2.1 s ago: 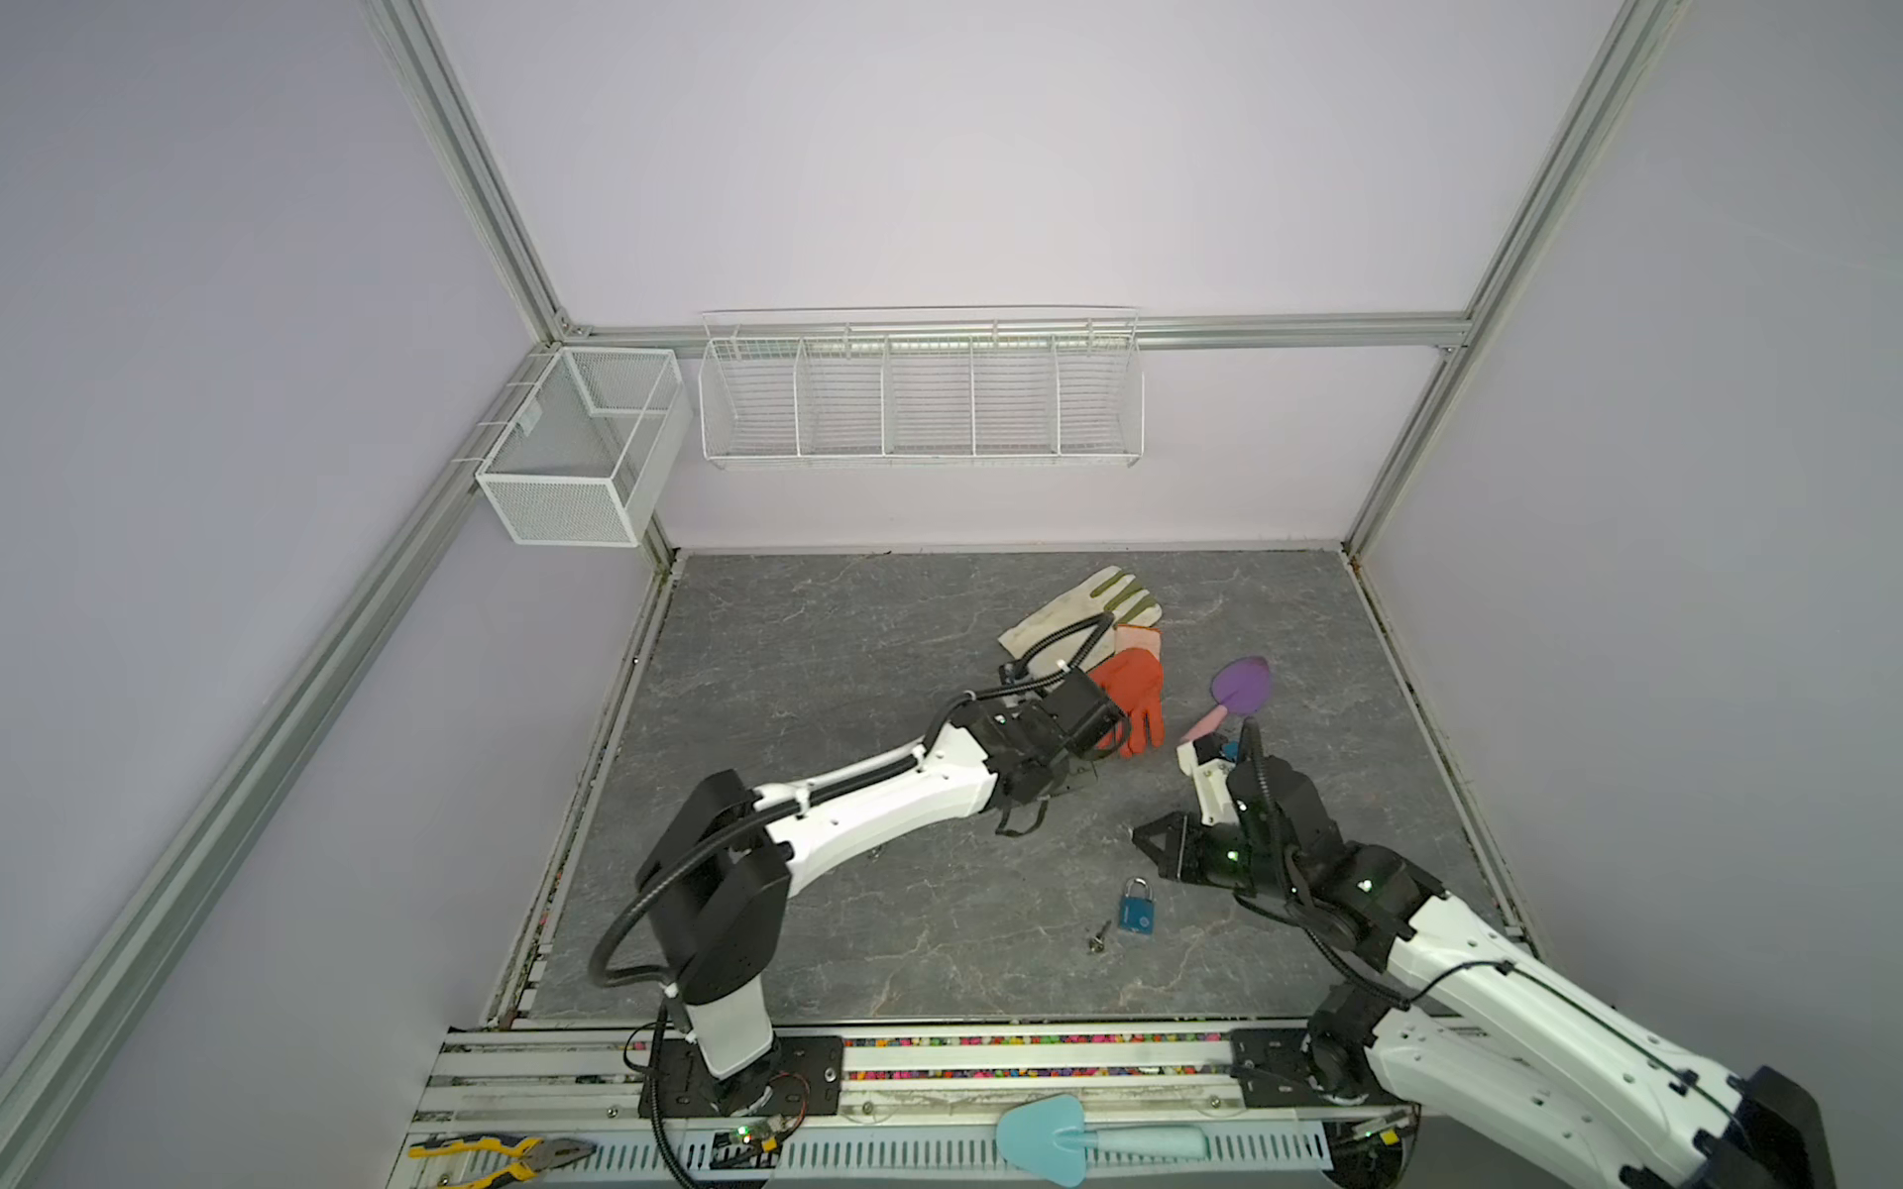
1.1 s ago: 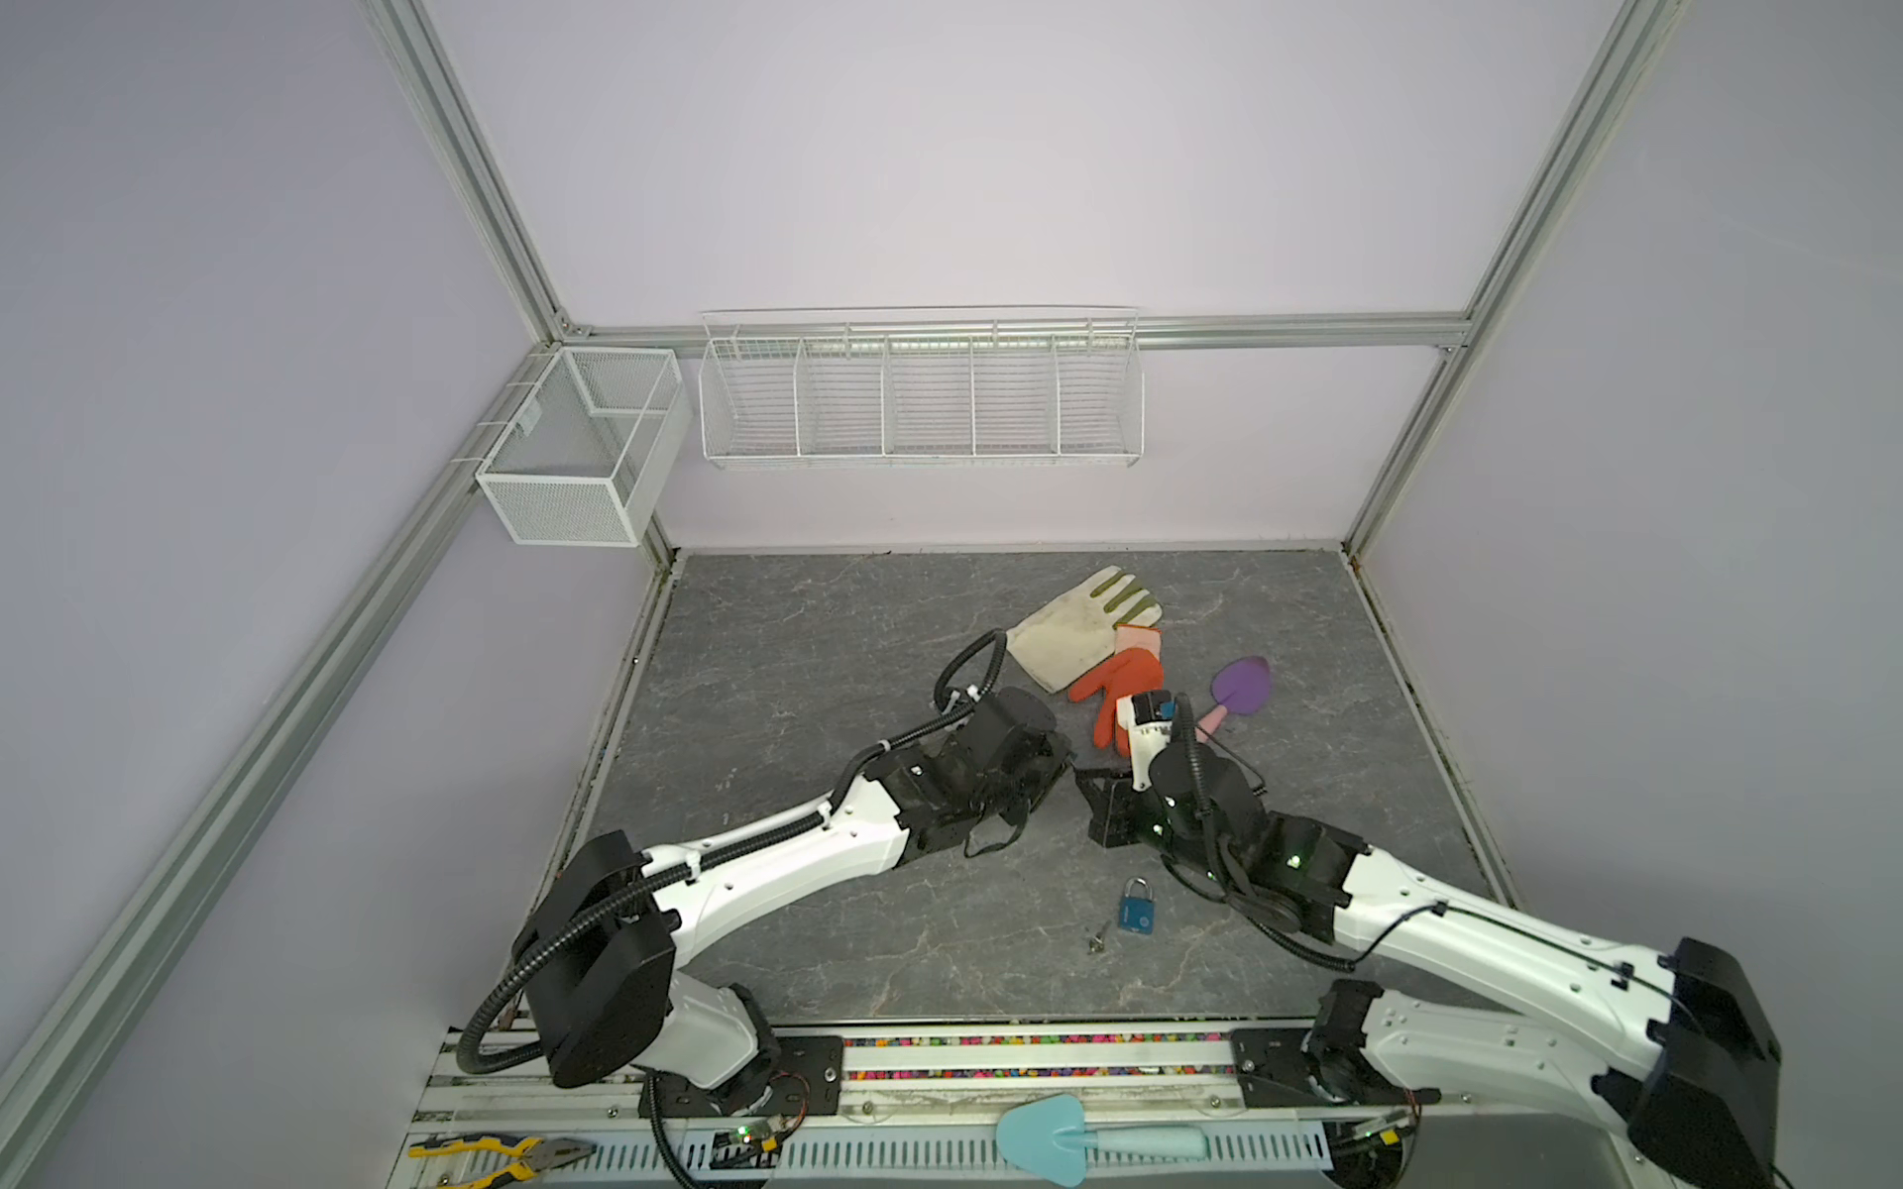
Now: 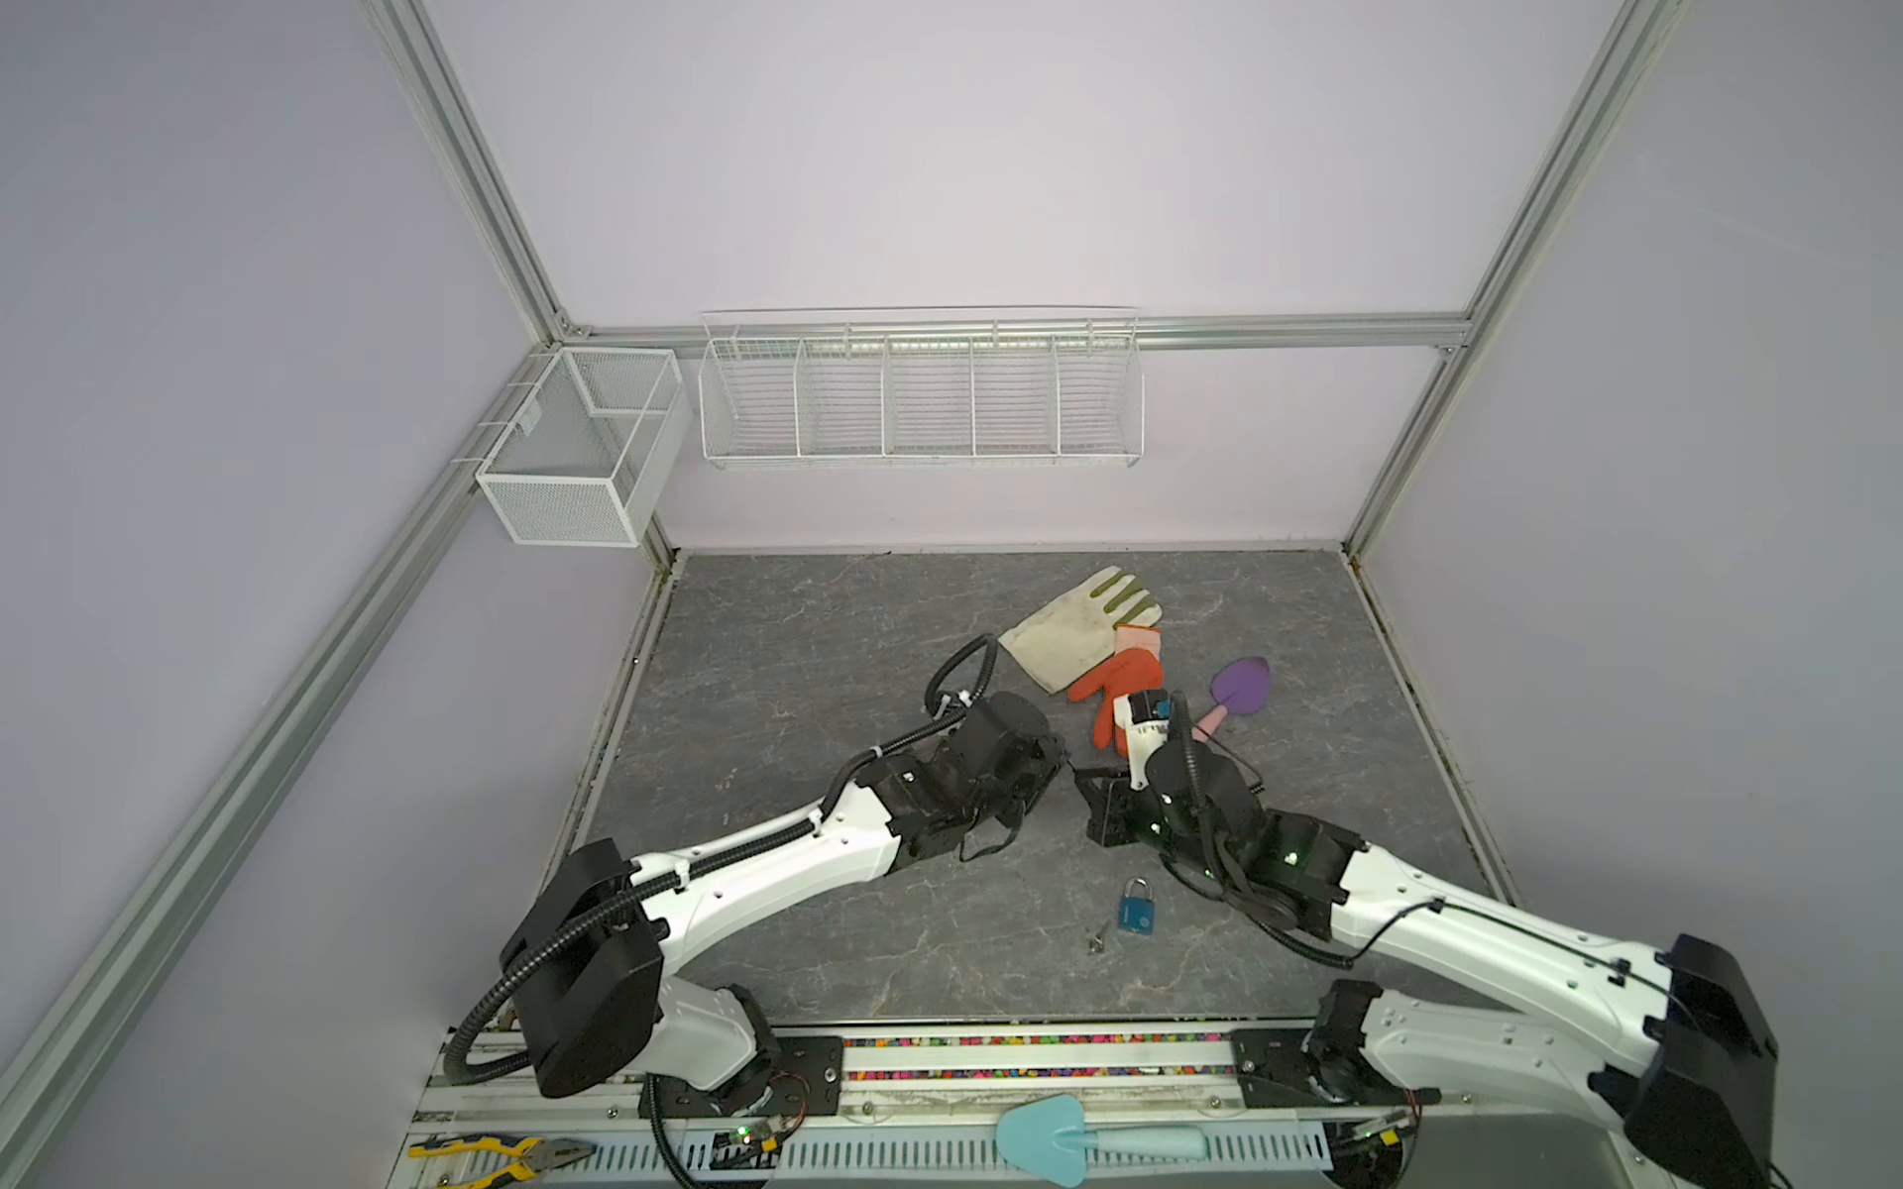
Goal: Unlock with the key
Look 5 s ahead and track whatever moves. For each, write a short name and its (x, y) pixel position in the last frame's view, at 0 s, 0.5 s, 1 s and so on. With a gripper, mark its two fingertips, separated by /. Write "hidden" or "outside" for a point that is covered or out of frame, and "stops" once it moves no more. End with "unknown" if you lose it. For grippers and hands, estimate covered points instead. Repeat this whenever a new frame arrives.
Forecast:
small silver key: (1067, 767) (1061, 764) (1055, 760) (1038, 755) (1044, 751) (1041, 744) (1041, 742) (1039, 739) (1031, 732) (1026, 725) (1044, 731)
robot's left gripper: (1049, 757)/(1058, 743) (1045, 756)/(1054, 741) (1042, 751)/(1050, 737) (1022, 749)/(1030, 733) (1028, 747)/(1034, 730) (1025, 741)/(1030, 724) (1026, 734)/(1030, 717) (1011, 738)/(1014, 721) (1016, 729)/(1021, 712) stops
robot's right gripper: (1076, 776)/(1078, 776) (1066, 774)/(1068, 774) (1061, 766)/(1063, 766) (1042, 762)/(1044, 762) (1049, 760)/(1052, 759) (1046, 753)/(1049, 752) (1051, 748)/(1054, 747) (1030, 751)/(1032, 750) (1031, 744)/(1034, 743) (1030, 738)/(1033, 736) (1048, 738)/(1050, 736)

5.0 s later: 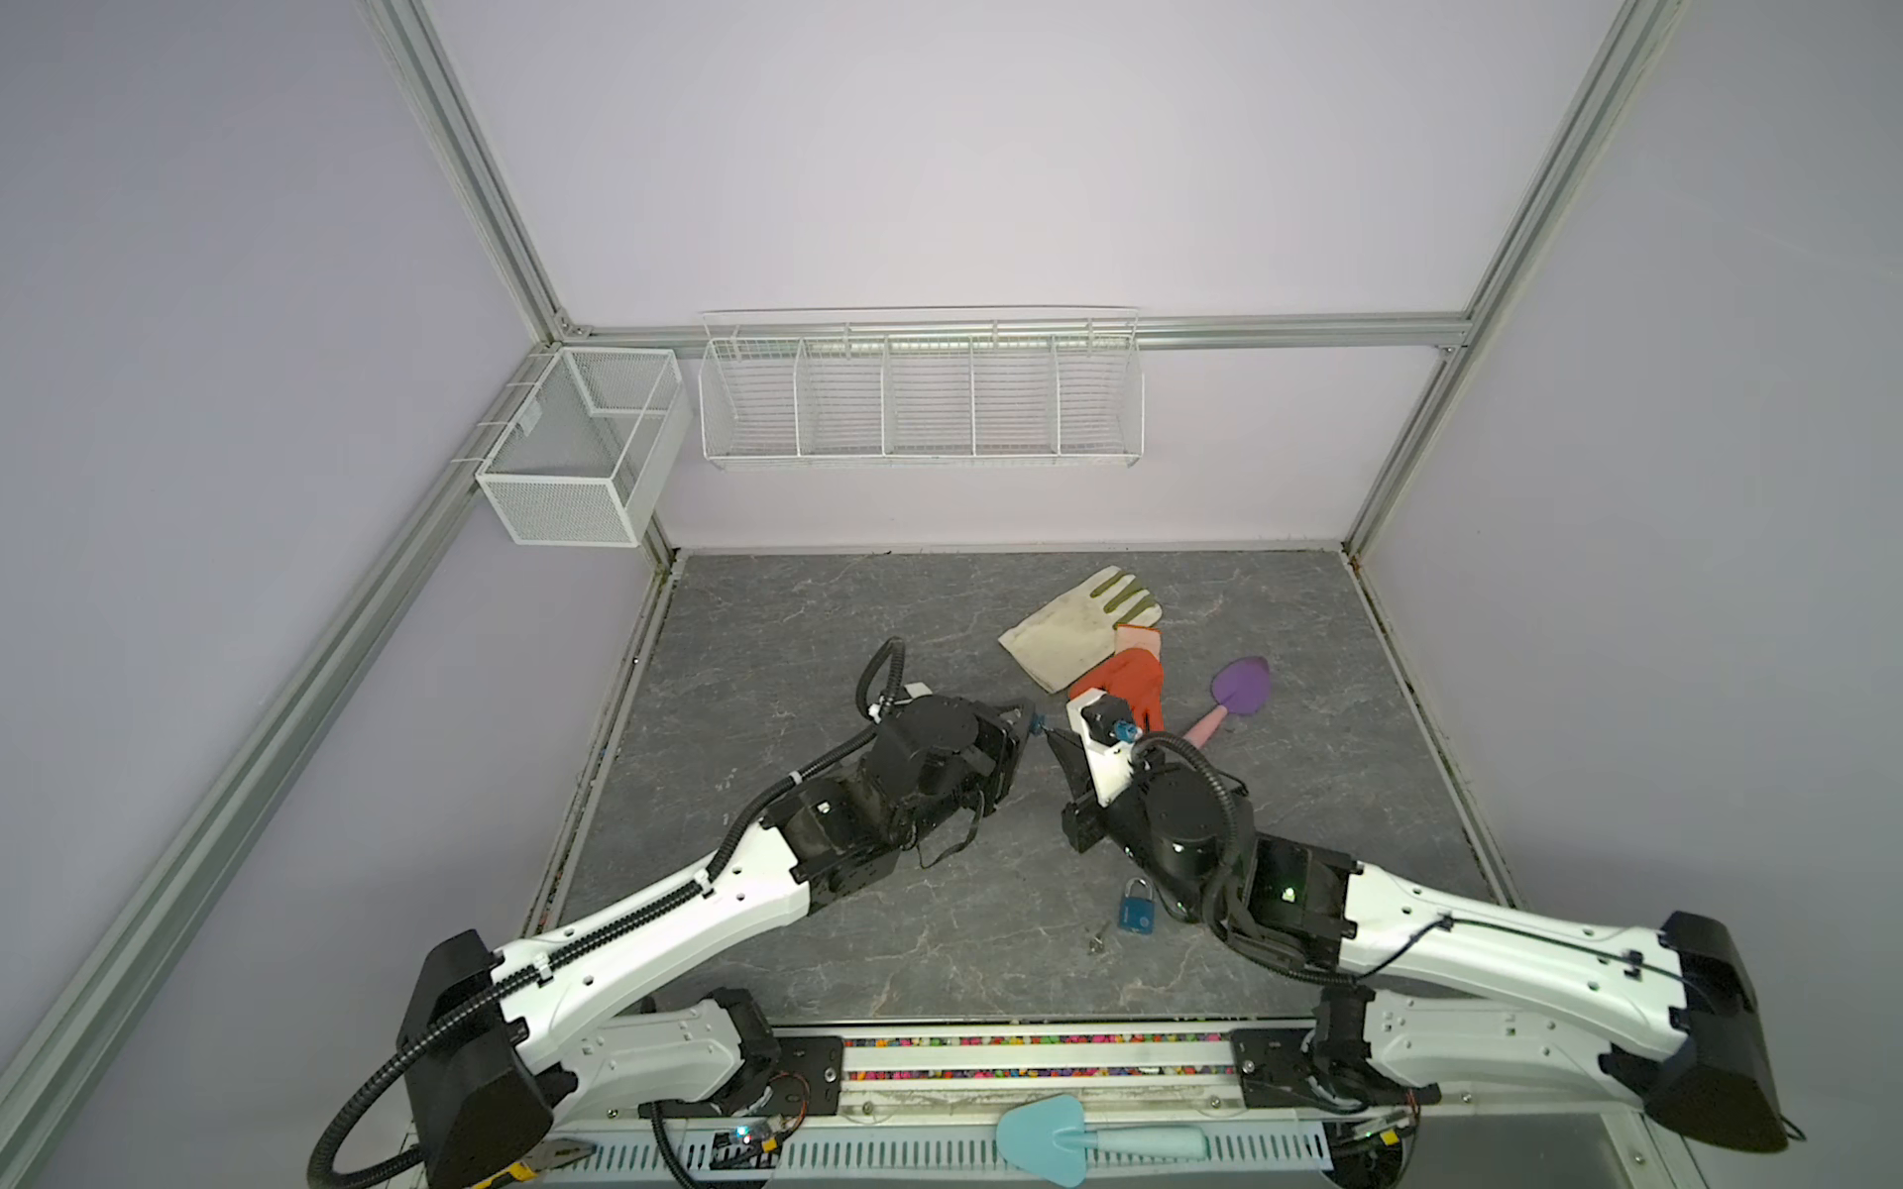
small blue padlock: (1032, 722) (1032, 722) (1023, 719) (1014, 716) (1005, 713) (1002, 712) (999, 709) stops
small silver key: (1044, 731) (1044, 731) (1037, 728) (1030, 725) (1023, 722) stops
robot's left gripper: (1023, 723)/(1027, 706) (1022, 726)/(1025, 709) (996, 724)/(999, 707) (998, 722)/(1001, 705) (1001, 720)/(1004, 703) (997, 716)/(999, 699) (994, 714)/(996, 696) stops
robot's right gripper: (1048, 738)/(1050, 736) (1050, 739)/(1052, 737) (1055, 733)/(1058, 731) (1034, 742)/(1037, 741) (1032, 728)/(1034, 727) (1028, 724)/(1030, 723) (1024, 722)/(1027, 721) (1014, 710)/(1017, 708) (1012, 725)/(1015, 724) stops

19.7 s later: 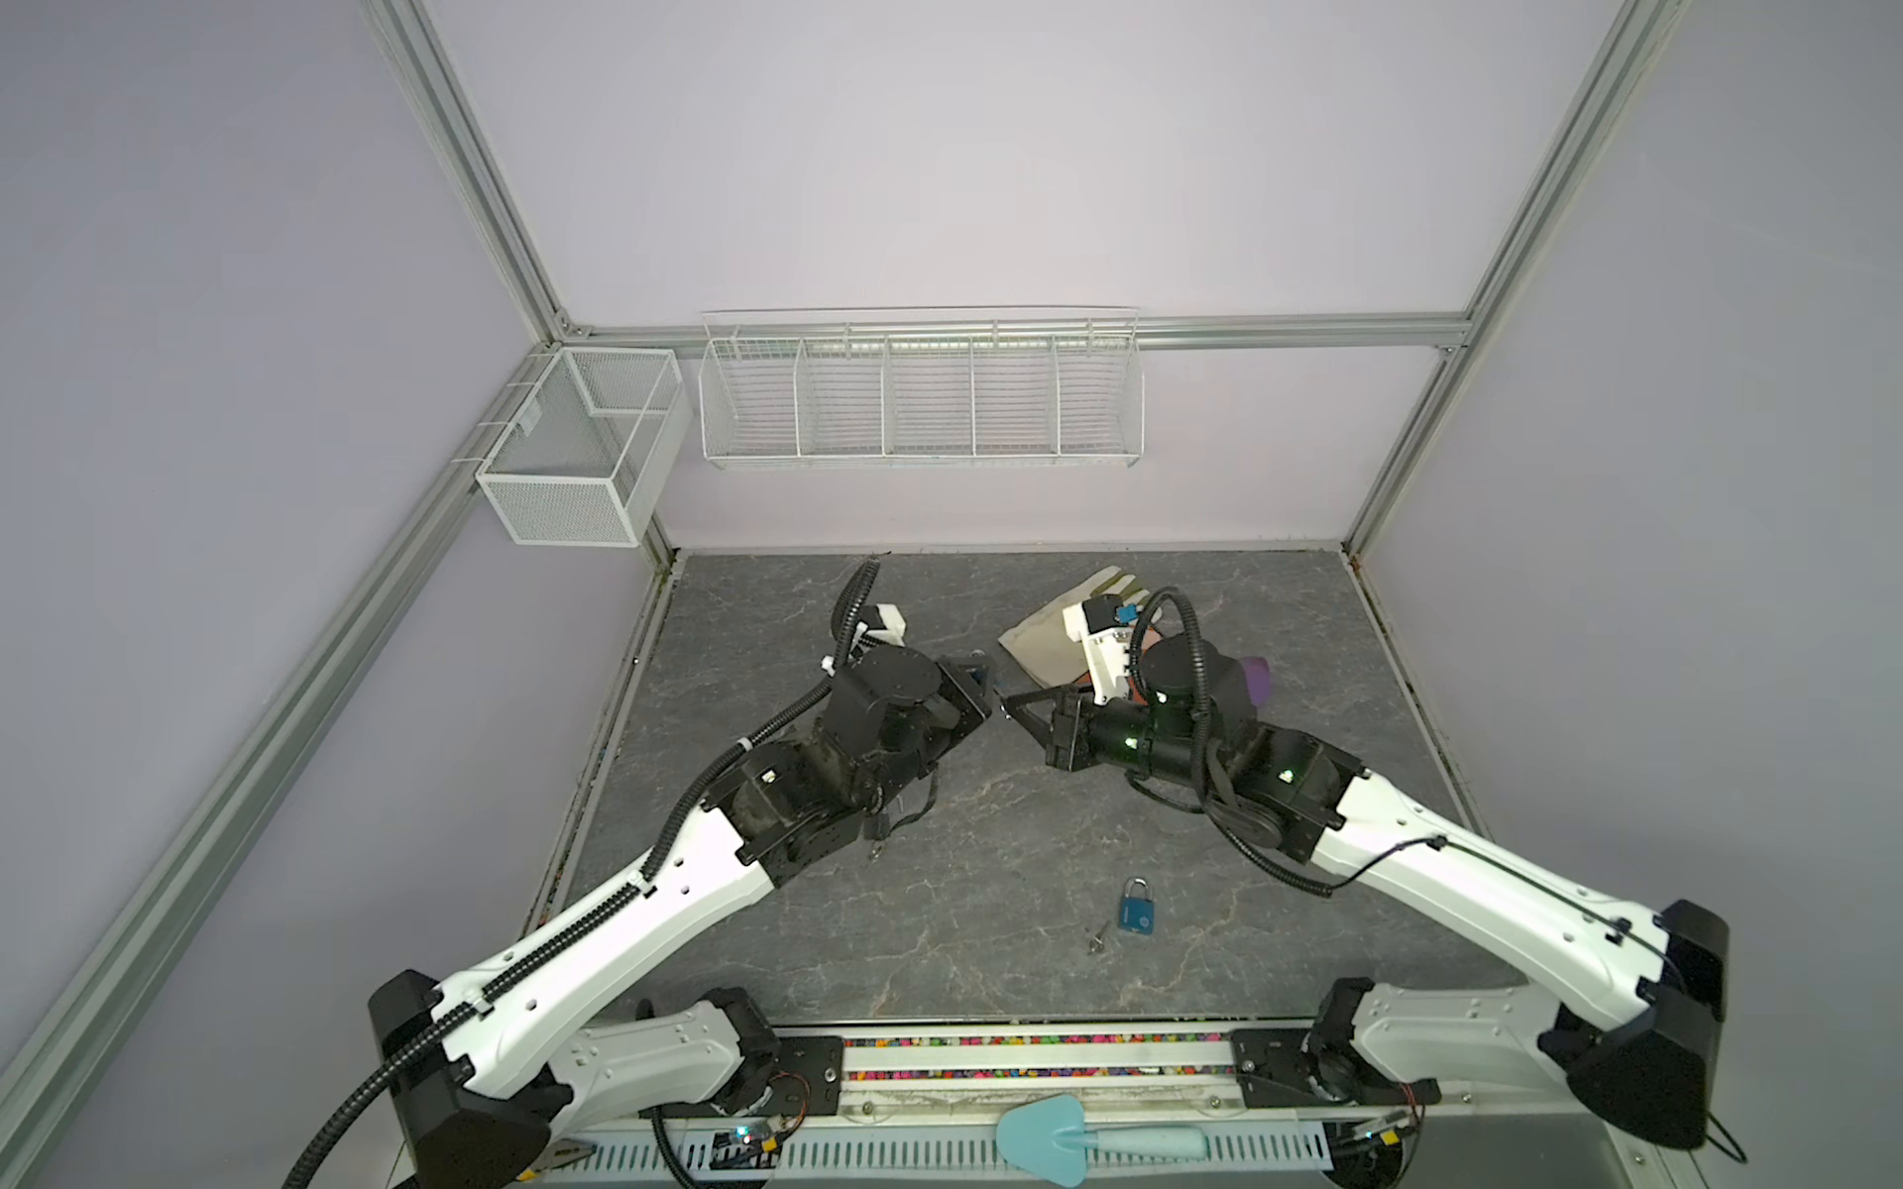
robot's left gripper: (978, 677)/(990, 666) (972, 673)/(984, 662) (965, 673)/(976, 661) (964, 674)/(976, 663) (956, 674)/(968, 662) (952, 676)/(961, 663) (954, 680)/(962, 667) (960, 678)/(965, 663) (944, 687)/(949, 671) stops

